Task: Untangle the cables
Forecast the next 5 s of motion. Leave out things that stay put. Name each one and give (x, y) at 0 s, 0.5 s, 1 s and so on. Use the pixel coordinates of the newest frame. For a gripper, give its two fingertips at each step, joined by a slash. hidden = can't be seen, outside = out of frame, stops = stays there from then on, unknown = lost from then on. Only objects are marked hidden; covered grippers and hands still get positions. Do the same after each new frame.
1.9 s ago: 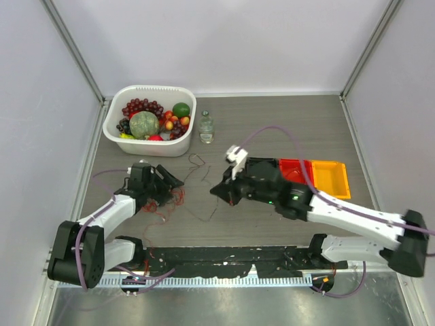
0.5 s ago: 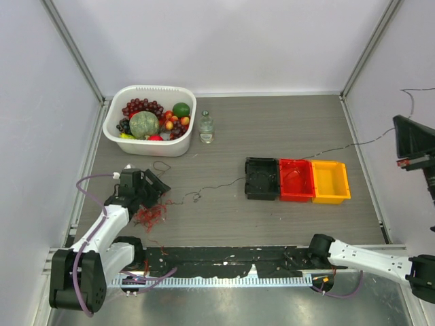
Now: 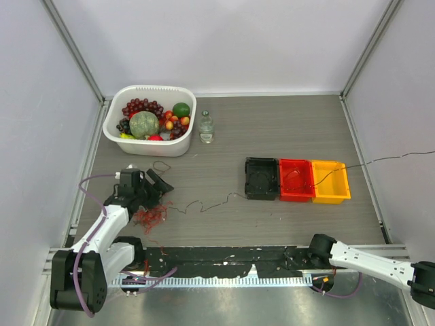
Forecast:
thin black cable: (265, 190) (205, 198) (202, 201) (198, 208) (208, 200) (232, 172) (246, 151) (241, 158) (236, 163) (227, 168) (214, 173)
thin red cable: (152, 213) (152, 203) (152, 205) (152, 208) (152, 210) (153, 212) (153, 212) (153, 209) stops
robot's left gripper: (158, 201)/(171, 187) (166, 159)/(177, 150) (172, 180)/(181, 170) (171, 192)/(182, 179) (170, 197)/(181, 184) (162, 203)/(174, 189) (161, 196)/(174, 182) (155, 177)/(170, 166) (156, 182)/(171, 170) (158, 187)/(172, 176) (160, 188)/(174, 177)
robot's right gripper: outside (250, 153)/(250, 153) (222, 177)/(222, 177) (195, 199)/(209, 191) (192, 219)/(194, 217) (218, 166)/(218, 166) (233, 157)/(233, 157) (216, 172)/(216, 172) (234, 170)/(234, 170) (231, 172)/(234, 170) (226, 171)/(238, 163)

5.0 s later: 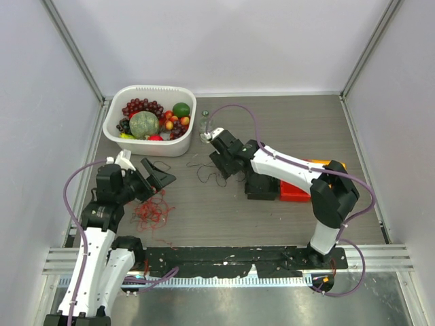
thin black cable: (214, 173) (215, 173) (219, 169) (228, 159) (249, 139) (268, 168) (267, 173) stops
black bin: (262, 179) (266, 179) (269, 179) stops
red bin: (296, 180) (301, 181) (303, 182) stops
yellow bin: (330, 182) (335, 184) (338, 185) stops
robot's right gripper: (227, 171)/(238, 163) (224, 170)/(238, 164) (215, 178)/(227, 171) (219, 182)/(219, 182) (259, 143)/(259, 143) (281, 168)/(281, 168) (261, 174)/(261, 174) (265, 182)/(268, 182) (265, 165)/(279, 165) (240, 167)/(253, 160) (250, 159)/(250, 159)

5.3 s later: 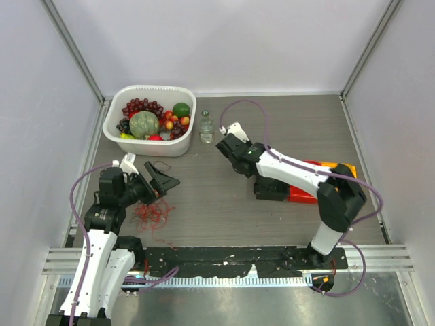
thin red cable: (152, 211) (152, 211) (152, 211) (152, 211) (152, 211) (152, 208) (152, 204) (152, 204) (161, 198) (173, 189) (192, 180)
thin red cable: (152, 216) (152, 216) (152, 216) (152, 216) (152, 216) (152, 215) (153, 214) (153, 214) (159, 210) (166, 204) (172, 199)
thin dark brown cable: (152, 195) (152, 195) (152, 195) (152, 195) (152, 195) (152, 195) (152, 195) (152, 195) (157, 190) (165, 184) (172, 179)
robot's left gripper: (166, 192)/(178, 181) (167, 192)/(179, 180) (167, 191)/(179, 180) (168, 191)/(180, 180) (167, 194)/(180, 182) (159, 206)/(171, 188) (142, 212)/(154, 191) (138, 220)/(149, 200) (145, 211)/(155, 194) (166, 205)/(175, 186) (168, 194)/(177, 177)
robot's right gripper: (254, 158)/(254, 158) (273, 178)/(273, 178) (259, 176)/(268, 176) (271, 152)/(284, 153) (276, 152)/(276, 152) (271, 174)/(273, 174) (200, 195)/(209, 187) (169, 211)/(175, 201) (170, 219)/(170, 219) (191, 200)/(191, 200) (242, 139)/(242, 139)

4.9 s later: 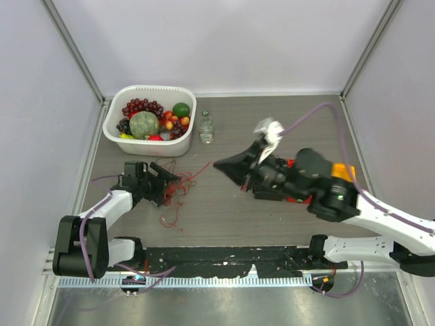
thin red cable: (182, 183) (211, 177) (217, 189) (205, 200) (204, 200) (203, 200) (203, 200) (201, 200) (201, 192) (203, 174) (222, 145)
thin red cable: (172, 200) (174, 199) (184, 206) (188, 207) (189, 207) (190, 207) (191, 207) (196, 211) (198, 210) (201, 205) (200, 200)
thin dark brown cable: (170, 180) (179, 181) (191, 190) (190, 190) (190, 190) (190, 190) (190, 190) (190, 190) (192, 190) (198, 184) (198, 182)
robot's left gripper: (169, 196)/(178, 178) (163, 195)/(173, 178) (159, 183)/(170, 169) (162, 202)/(173, 187) (160, 208)/(169, 192) (146, 195)/(157, 180) (142, 200)/(154, 185) (145, 200)/(157, 185) (172, 194)/(179, 182) (197, 183)/(212, 178) (188, 183)/(200, 178)
robot's right gripper: (216, 162)/(216, 162) (266, 133)/(267, 133) (242, 142)/(242, 142) (223, 178)/(229, 175) (181, 225)/(191, 214) (169, 242)/(176, 229) (167, 244)/(170, 237) (172, 217)/(172, 217) (192, 142)/(192, 142) (181, 118)/(181, 118) (239, 71)/(239, 71)

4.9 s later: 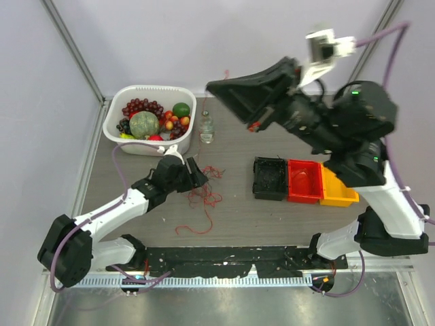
thin red cable: (205, 156) (261, 117) (230, 146) (226, 146) (243, 96) (326, 109) (260, 175) (264, 133) (291, 131) (319, 141) (328, 144)
thin red cable: (203, 201) (192, 196) (207, 206) (210, 208) (196, 203) (188, 200) stops
thin dark brown cable: (201, 182) (190, 182) (214, 196) (218, 201) (200, 194) (192, 192) stops
robot's left gripper: (193, 181)/(206, 177) (170, 180)/(182, 173) (187, 176)/(199, 174) (211, 167)/(228, 176) (198, 175)/(211, 175) (170, 177)/(183, 171) (154, 174)/(173, 166) (162, 180)/(181, 175) stops
robot's right gripper: (208, 84)/(208, 84) (337, 41)/(337, 41) (236, 68)/(236, 68) (231, 67)/(231, 67) (268, 36)/(268, 36) outside (237, 106)/(237, 106) (292, 83)/(292, 83) (304, 64)/(304, 64) (387, 19)/(387, 19) (329, 83)/(329, 83)

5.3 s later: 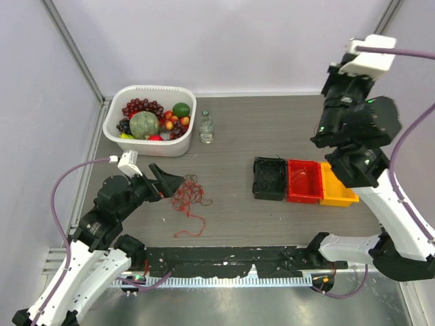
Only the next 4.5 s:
thin red cable: (321, 139) (332, 148) (327, 146) (322, 146) (310, 164) (306, 172) (304, 178) stops
robot's right gripper: (350, 58)/(350, 58) (361, 44)/(361, 44) (339, 73)/(339, 73) (356, 39)/(356, 39) (336, 94)/(336, 94) (318, 141)/(318, 141) (323, 163)/(323, 163) (329, 138)/(329, 138) (303, 158)/(303, 158) (299, 177)/(299, 177)

